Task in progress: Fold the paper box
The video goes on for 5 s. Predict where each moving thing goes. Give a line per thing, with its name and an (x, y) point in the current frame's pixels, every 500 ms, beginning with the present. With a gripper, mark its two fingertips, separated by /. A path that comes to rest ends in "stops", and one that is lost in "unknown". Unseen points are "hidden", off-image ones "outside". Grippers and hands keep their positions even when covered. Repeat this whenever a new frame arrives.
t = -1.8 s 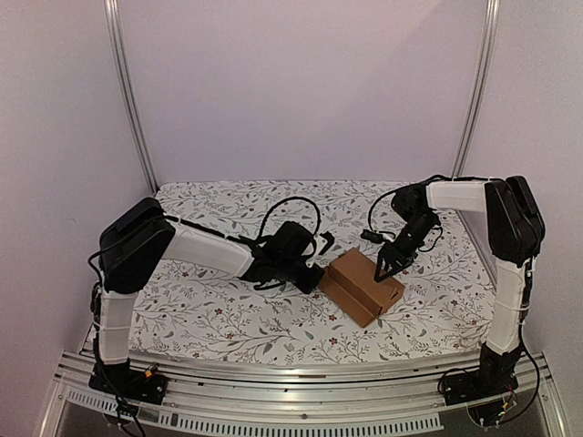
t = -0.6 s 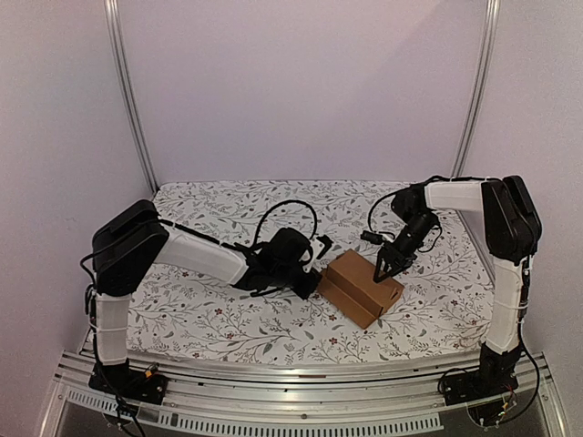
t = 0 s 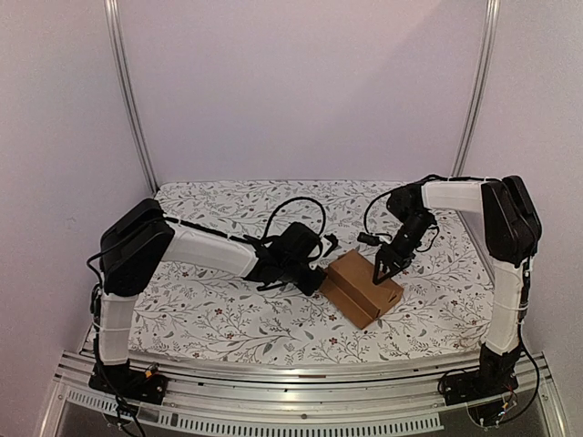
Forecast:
brown cardboard box: (361, 288) (360, 289) (354, 290) (346, 292) (346, 292) (346, 291) (345, 291) (343, 291) (342, 290) stops
robot's left gripper: (321, 277)/(321, 277) (319, 276)/(319, 276) (318, 273)/(318, 273) (316, 271)/(316, 271) (315, 270)/(315, 270) (315, 268)/(316, 269) (315, 268)/(315, 269) (314, 267)/(314, 267) (316, 266)/(316, 266) (315, 266)/(315, 266) (308, 264)/(315, 271)
robot's right gripper: (375, 284)/(383, 280) (373, 284)/(380, 281) (369, 285)/(375, 282) (365, 292)/(370, 287) (364, 291)/(370, 286) (364, 291)/(370, 285) (363, 288)/(370, 283) (361, 286)/(367, 279) (359, 291)/(367, 286) stops

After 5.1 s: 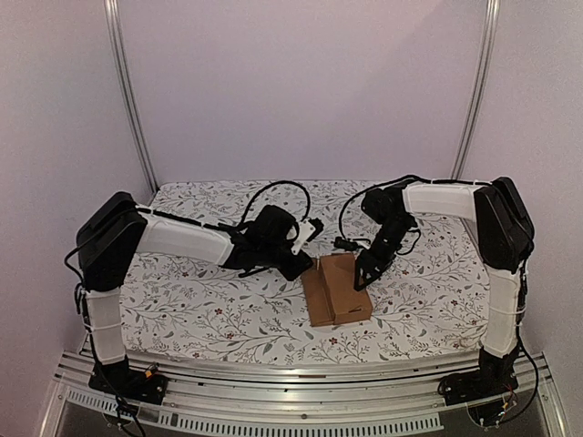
brown cardboard box: (336, 290) (336, 290) (337, 289) (338, 286) (338, 284) (337, 283) (334, 282) (331, 283) (327, 286) stops
robot's left gripper: (304, 258)/(312, 266) (313, 309)/(319, 323) (325, 318)/(327, 320) (333, 318)/(333, 318) (333, 312)/(333, 313) (332, 309)/(332, 309) (333, 308)/(333, 308) (332, 307)/(333, 308) (320, 285)/(327, 300) (250, 270)/(271, 274) (275, 286)/(289, 278)
robot's right gripper: (356, 289)/(364, 283) (358, 289)/(365, 280) (360, 289)/(365, 280) (359, 289)/(364, 281) (360, 292)/(365, 285) (359, 292)/(365, 285) (355, 292)/(361, 286) (355, 292)/(362, 287) (352, 296)/(358, 291) stops

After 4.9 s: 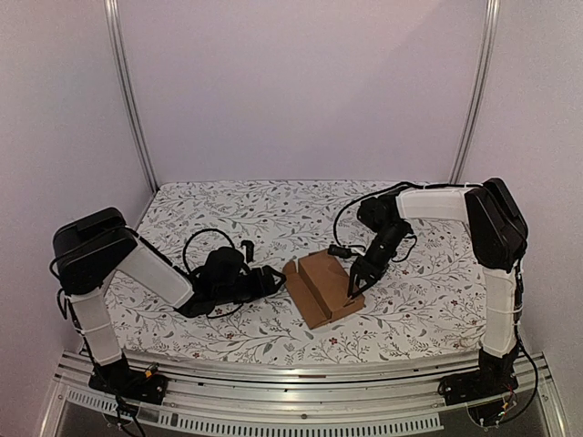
brown cardboard box: (324, 289) (324, 289) (324, 289) (325, 289) (325, 289) (326, 288) (327, 286) (323, 273) (318, 270) (311, 277) (304, 284)
robot's left gripper: (269, 285)/(285, 279) (287, 293)/(300, 281) (291, 285)/(301, 275) (284, 290)/(299, 280) (291, 292)/(303, 281) (296, 287)/(299, 283) (301, 284)/(301, 284) (302, 267)/(302, 267) (295, 230)/(295, 230) (301, 265)/(301, 265) (318, 271)/(318, 271)
robot's right gripper: (351, 297)/(357, 292) (351, 298)/(357, 293) (351, 298)/(357, 294) (351, 299)/(357, 294) (351, 299)/(357, 295) (352, 300)/(358, 296) (354, 298)/(360, 295) (367, 286)/(375, 284) (384, 261)/(392, 262) stops

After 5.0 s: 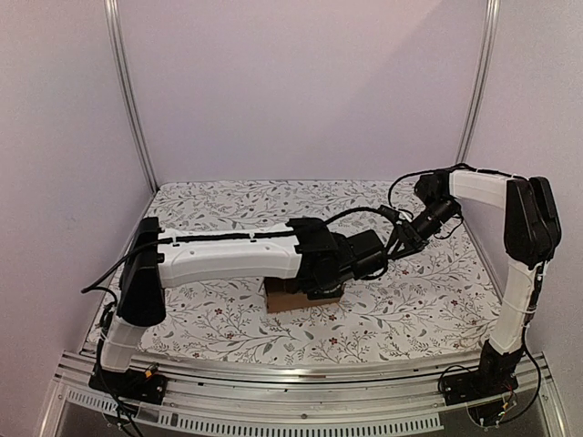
brown cardboard box: (303, 284) (303, 278) (304, 275) (304, 273) stops
robot's left gripper: (319, 271)/(319, 271) (320, 270)/(320, 272) (314, 257)/(315, 263) (312, 247)/(315, 258) (310, 241)/(317, 257) (241, 216)/(260, 228) (241, 256)/(261, 262) (253, 260)/(263, 263) (261, 261)/(266, 262) (259, 264)/(263, 266) (265, 262)/(265, 262)
robot's right gripper: (384, 257)/(392, 258) (384, 257)/(392, 258) (384, 258)/(392, 259) (384, 258)/(392, 259) (384, 253)/(395, 252) (400, 188)/(414, 178) (351, 249)/(362, 239) (346, 255)/(352, 250) (344, 254)/(347, 252) stops

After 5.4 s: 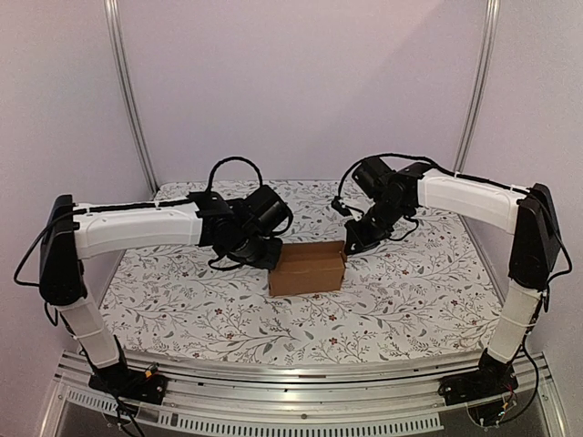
robot's left gripper: (266, 258)/(266, 258) (267, 257)/(267, 257) (271, 256)/(271, 256) (271, 256)/(271, 256) (271, 256)/(271, 256) (272, 258)/(272, 258) (272, 258)/(272, 258) (272, 259)/(272, 259) (274, 258)/(274, 258) (277, 260)/(277, 260) (279, 261)/(279, 261)

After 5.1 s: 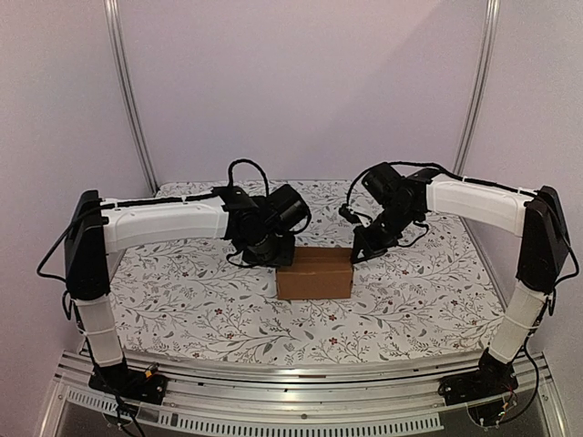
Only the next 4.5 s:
robot's left gripper: (279, 262)/(279, 262) (280, 275)/(280, 275) (279, 275)/(282, 276) (275, 278)/(283, 279) (261, 254)/(271, 256) (241, 254)/(251, 254) (234, 254)/(245, 255) (232, 253)/(243, 253) (228, 253)/(240, 253) (227, 256)/(238, 257)
robot's right gripper: (351, 262)/(352, 262) (356, 272)/(357, 271) (355, 274)/(358, 273) (360, 267)/(367, 262) (341, 238)/(345, 229) (325, 267)/(326, 258) (319, 261)/(320, 250) (321, 264)/(321, 255) (319, 264)/(319, 263) (318, 272)/(318, 271)

